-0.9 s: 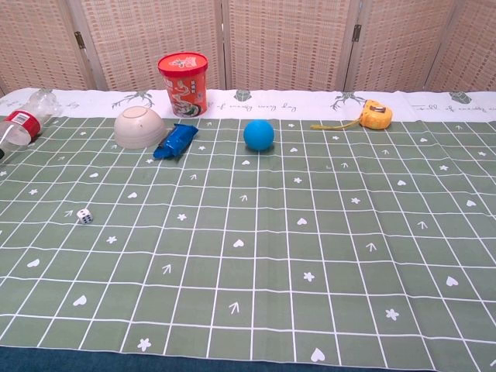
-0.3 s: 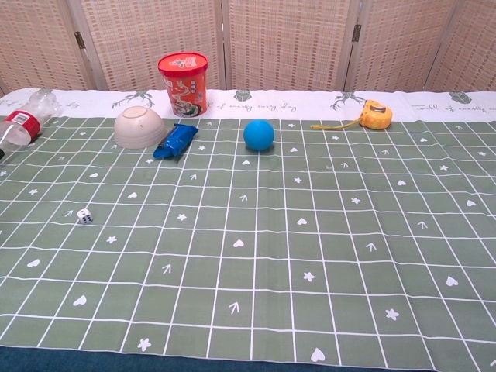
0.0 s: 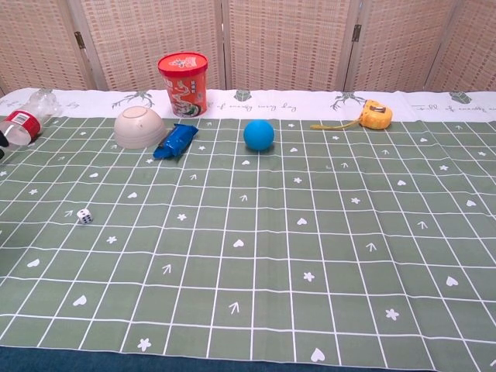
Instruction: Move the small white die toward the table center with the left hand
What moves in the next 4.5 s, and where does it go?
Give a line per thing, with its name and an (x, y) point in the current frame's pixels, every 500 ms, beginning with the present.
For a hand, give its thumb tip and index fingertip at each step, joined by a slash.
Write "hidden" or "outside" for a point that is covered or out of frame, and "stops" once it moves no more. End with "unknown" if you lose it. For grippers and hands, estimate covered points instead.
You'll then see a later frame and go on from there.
small white die: (84, 216) (84, 216) (84, 216) (85, 216) (86, 213) (88, 210) (93, 199) (120, 183) (200, 227) (254, 246)
left robot hand: (0, 177)/(8, 146) (64, 207)/(76, 184) (76, 221)/(87, 202) (84, 219)/(92, 202) (83, 219)/(91, 206) (84, 215)/(91, 204) (89, 204)/(95, 192) (99, 162)/(104, 135) (81, 103)/(82, 24) (12, 142)/(22, 55)

